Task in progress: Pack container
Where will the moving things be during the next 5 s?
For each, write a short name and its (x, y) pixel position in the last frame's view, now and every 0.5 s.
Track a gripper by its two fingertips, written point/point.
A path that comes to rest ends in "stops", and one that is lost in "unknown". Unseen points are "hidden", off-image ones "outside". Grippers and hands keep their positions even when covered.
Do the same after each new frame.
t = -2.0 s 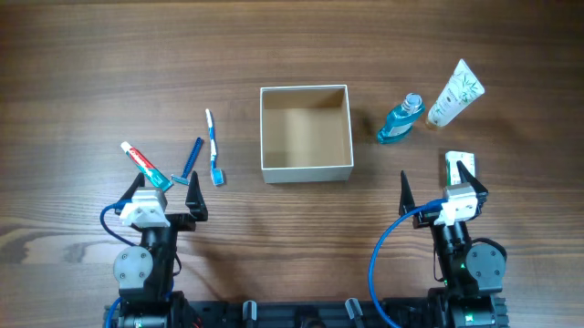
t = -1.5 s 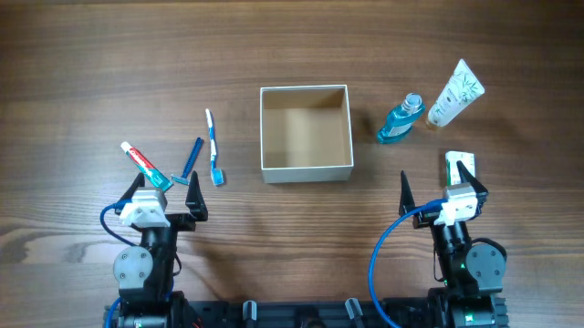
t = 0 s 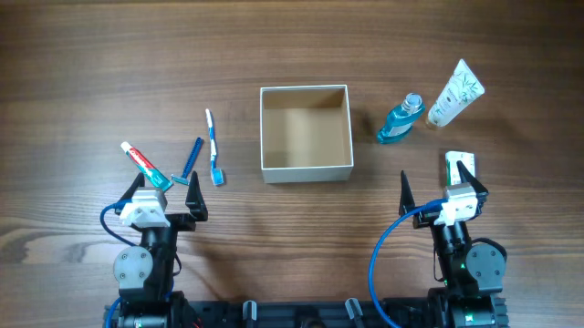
blue mouthwash bottle: (401, 120) (401, 120) (401, 120) (401, 120) (401, 120) (401, 120) (401, 120) (401, 120) (401, 120) (387, 118) (338, 105)
robot's left gripper: (144, 174)/(193, 174) (144, 175)/(193, 173) (136, 173)/(184, 165) (137, 171)/(186, 155) stops
robot's right gripper: (405, 173)/(456, 163) (405, 172)/(454, 164) (407, 152)/(455, 147) (396, 123)/(442, 120) (395, 104)/(441, 103) (391, 95)/(433, 94) (401, 97)/(423, 97) (407, 97)/(419, 96) (407, 96)/(419, 96) (392, 92)/(405, 90) (333, 72)/(347, 68)

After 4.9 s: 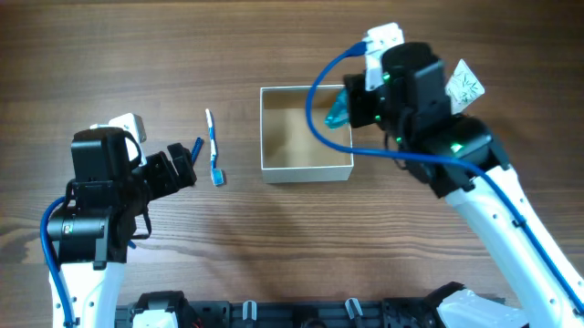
blue mouthwash bottle: (349, 103) (297, 113) (286, 108) (284, 101) stops
robot's right gripper: (343, 76)/(358, 72) (290, 79)/(304, 78) (287, 69)/(300, 70) (289, 73)/(301, 74) (289, 75)/(302, 75) (289, 73)/(301, 74) (277, 76)/(300, 75) (274, 82)/(299, 79) (309, 84)/(361, 77) (442, 71)/(498, 79) (463, 75)/(513, 79)

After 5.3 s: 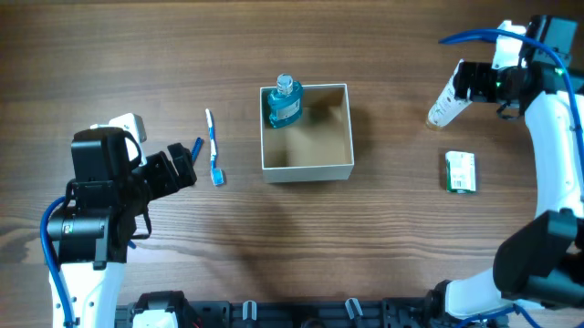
white lotion tube: (455, 96) (455, 94) (454, 93) (437, 73) (365, 74) (326, 90) (322, 96) (325, 94) (325, 92) (327, 94) (329, 97)
robot's right gripper: (455, 82)/(499, 83) (463, 82)/(477, 82) (467, 82)/(470, 82) (456, 65)/(460, 65) (366, 59)/(370, 58) (322, 77)/(326, 76) (327, 76)/(330, 75) (327, 72)/(331, 71) (326, 63)/(329, 63) (330, 74)/(333, 74) (329, 81)/(332, 80)

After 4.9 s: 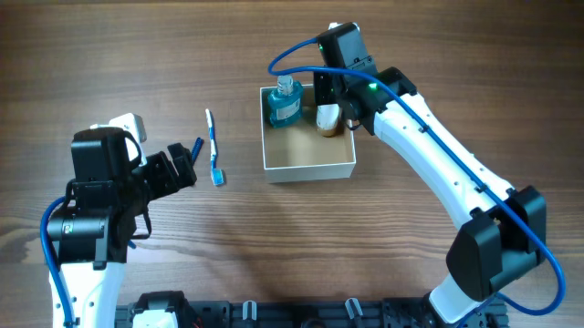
robot's right gripper: (330, 79)/(333, 78) (330, 87)/(331, 87) (321, 79)/(322, 79) (329, 75)/(330, 75) (323, 80)/(342, 77) (321, 90)/(344, 86) (442, 101)/(479, 114) (454, 142)/(496, 164) (443, 154)/(483, 171) (439, 160)/(478, 177) (436, 165)/(474, 182)

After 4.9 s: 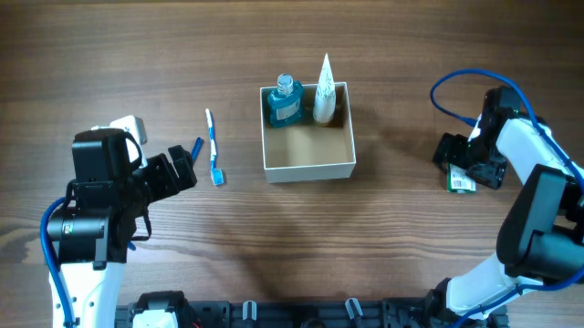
green and white soap box: (461, 172) (460, 171) (457, 171) (458, 159) (462, 127) (385, 112) (345, 129) (343, 132) (342, 133) (334, 143) (330, 148)
robot's right gripper: (438, 163)/(476, 180) (438, 166)/(471, 180) (446, 169)/(463, 176) (446, 167)/(464, 176) (450, 118)/(470, 126) (364, 114)/(385, 110) (334, 130)/(354, 127) (333, 133)/(353, 130) (332, 133)/(354, 130) (331, 133)/(355, 130) (350, 119)/(379, 119)

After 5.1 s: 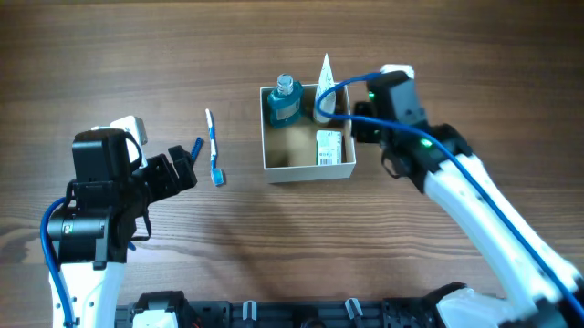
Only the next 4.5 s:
robot's left gripper: (141, 173)/(189, 158) (140, 172)/(186, 153) (103, 170)/(133, 133) (121, 175)/(148, 143) (124, 178)/(152, 147) (130, 174)/(159, 146) (130, 174)/(160, 146) (136, 169)/(154, 153) (143, 164)/(148, 159) (145, 161)/(146, 161)
robot's right gripper: (363, 106)/(396, 108) (416, 112)/(454, 124) (413, 124)/(451, 133) (412, 125)/(451, 134) (412, 126)/(451, 134) (412, 129)/(451, 138) stops

